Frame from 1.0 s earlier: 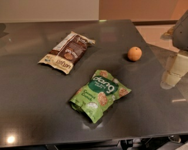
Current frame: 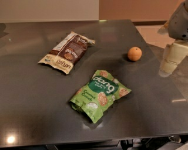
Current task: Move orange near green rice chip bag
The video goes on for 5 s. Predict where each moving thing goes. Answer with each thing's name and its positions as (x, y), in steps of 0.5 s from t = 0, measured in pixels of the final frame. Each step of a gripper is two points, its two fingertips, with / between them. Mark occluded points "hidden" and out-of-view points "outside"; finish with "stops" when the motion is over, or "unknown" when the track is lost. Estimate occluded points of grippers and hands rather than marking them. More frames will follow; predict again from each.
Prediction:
orange: (135, 54) (135, 54) (135, 54) (135, 54) (135, 54) (135, 54) (135, 54) (134, 54) (133, 55) (130, 61) (128, 66)
robot gripper: (163, 75)/(159, 32) (157, 68)/(155, 31) (152, 65)/(152, 33) (147, 64)/(149, 36) (143, 64)/(146, 40) (139, 65)/(142, 42) (135, 63)/(137, 46) (132, 61)/(133, 49) (131, 61)/(131, 50) (129, 67)/(128, 56) (128, 72)/(126, 60)

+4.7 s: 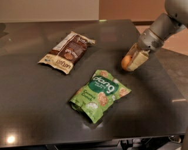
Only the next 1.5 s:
orange: (129, 63) (128, 67) (127, 71) (127, 71)
robot gripper: (128, 69)/(127, 57) (128, 74)/(126, 61) (128, 78)/(125, 65) (127, 78)/(124, 65)

